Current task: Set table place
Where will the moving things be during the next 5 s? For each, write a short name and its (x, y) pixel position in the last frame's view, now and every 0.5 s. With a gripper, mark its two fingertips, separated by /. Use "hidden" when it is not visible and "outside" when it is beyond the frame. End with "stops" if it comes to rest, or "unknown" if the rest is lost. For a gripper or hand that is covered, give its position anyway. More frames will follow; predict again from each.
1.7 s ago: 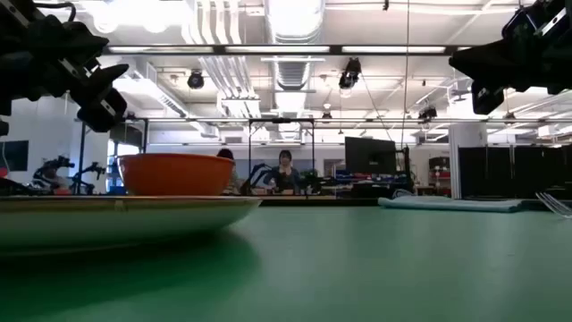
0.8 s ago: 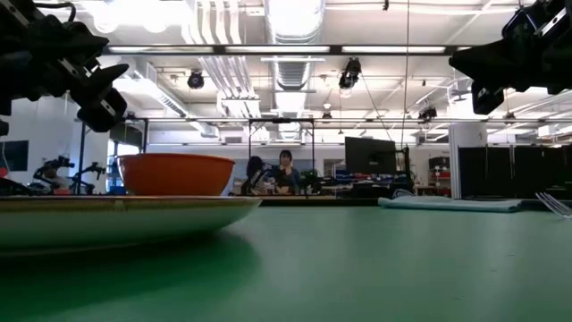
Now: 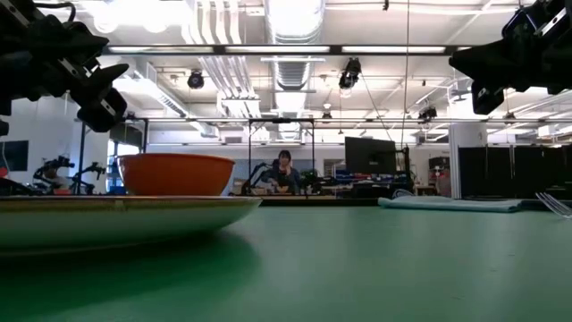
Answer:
robot's left gripper: (125, 74)/(110, 53) (125, 74)/(110, 54) (125, 74)/(110, 54) (125, 74)/(110, 53) (145, 48)/(137, 27) (147, 48)/(143, 29) (151, 31)/(146, 12) (118, 65)/(118, 64) (29, 99)/(29, 99) outside outside
robot's right gripper: (453, 58)/(452, 60) (453, 58)/(452, 60) (453, 57)/(452, 59) outside (366, 15)/(366, 17) (318, 7)/(319, 9) outside (318, 29)/(319, 31) (348, 73)/(350, 74) (348, 95)/(350, 97) (342, 94)/(343, 95)

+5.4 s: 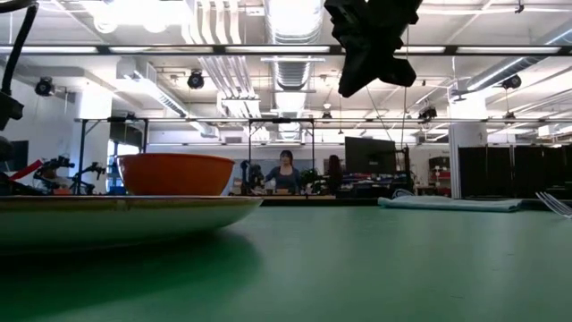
white plate with brown rim: (85, 224) (122, 224) (179, 223) (232, 222) (285, 221) (296, 221) stops
robot's left gripper: outside outside (71, 226)/(71, 226) (158, 211)/(158, 211) (135, 158)/(135, 158) (150, 108)/(150, 108) (155, 102)/(155, 101) (149, 101)/(153, 97) (130, 81)/(134, 76) (124, 73)/(128, 68) (124, 72)/(127, 67)
robot's right gripper: (342, 94)/(343, 95) (343, 94)/(344, 96) (354, 91)/(355, 92) (420, 101)/(421, 102) (477, 152)/(478, 154) (424, 147)/(425, 149) (345, 126)/(347, 130) (270, 127)/(282, 139) (228, 133)/(241, 147) (218, 153)/(232, 164) (227, 168)/(238, 175)

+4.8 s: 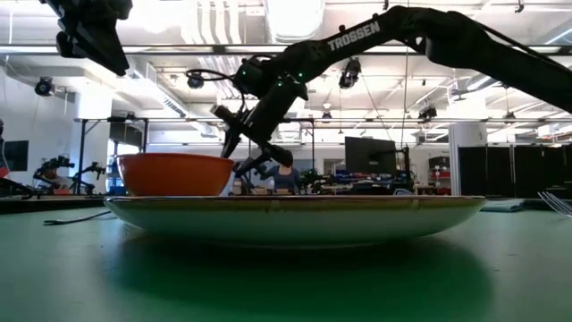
orange bowl: (176, 181) (191, 179) (216, 156) (254, 106) (291, 66) (307, 86) (290, 94) (290, 112) (295, 118) (299, 123) (299, 124)
robot's left gripper: (124, 72)/(127, 67) (126, 72)/(128, 68) (126, 72)/(129, 68) (130, 79)/(133, 75) (138, 80)/(141, 76) (150, 88)/(153, 85) (152, 95)/(156, 92) stops
robot's right gripper: (220, 164)/(234, 174) (235, 172)/(241, 175) (258, 166)/(259, 166) (299, 110)/(300, 110) (309, 115)/(309, 115) (327, 131)/(327, 131) (319, 135)/(319, 135) (321, 140)/(321, 140) (321, 141)/(325, 145) (310, 138)/(317, 144) (288, 75)/(297, 87)

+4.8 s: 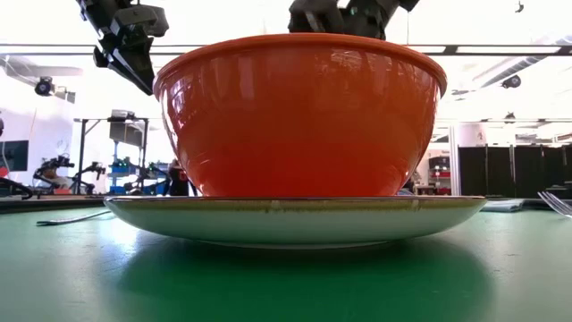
metal spoon: (93, 216) (93, 216) (93, 216) (93, 216) (93, 216) (93, 216) (98, 210) (105, 199) (147, 127) (177, 70) (183, 84)
robot's left gripper: (151, 92)/(155, 89) (155, 92)/(161, 88) (122, 140)/(132, 137) (116, 169)/(128, 167) (110, 193)/(122, 192) (102, 211)/(115, 211) (115, 208)/(116, 208) (124, 195)/(124, 195) (185, 57)/(185, 57) (216, 62)/(216, 62) (237, 57)/(237, 57)
robot's right gripper: (299, 110)/(306, 120) (307, 68)/(316, 79) (344, 95)/(353, 102) (355, 115)/(364, 120) (364, 130)/(374, 134) (363, 130)/(372, 134) (363, 130)/(371, 134) (363, 120)/(370, 125) (384, 86)/(391, 92) (388, 55)/(389, 55) (407, 27)/(407, 27)

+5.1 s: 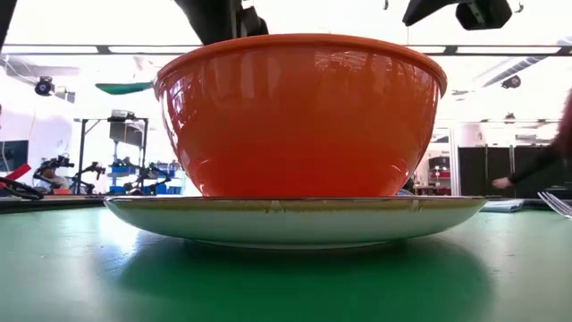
metal spoon: (183, 86) (188, 98) hidden hidden hidden hidden hidden hidden hidden hidden hidden
metal fork: (563, 208) (563, 208) (563, 208) (563, 208) (563, 208) (563, 208) (563, 208) (559, 212) (551, 217) (545, 223) (545, 224)
robot's left gripper: (236, 71)/(236, 71) (239, 86)/(239, 86) (258, 83)/(256, 79) (265, 46)/(264, 42) outside outside outside outside outside outside outside
robot's right gripper: (407, 25)/(407, 25) (404, 20)/(404, 20) (403, 21)/(403, 21) (441, 43)/(441, 43) (487, 74)/(487, 74) outside outside outside outside (547, 229)/(550, 229) outside

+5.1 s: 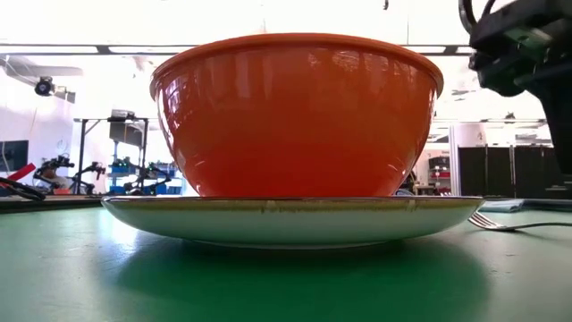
metal fork: (545, 224) (545, 224) (545, 224) (545, 224) (545, 224) (545, 224) (539, 224) (525, 225) (510, 227) (500, 228) (500, 228)
robot's left gripper: outside outside outside outside outside outside outside (191, 1)/outside (191, 5)/outside (192, 4)/outside outside

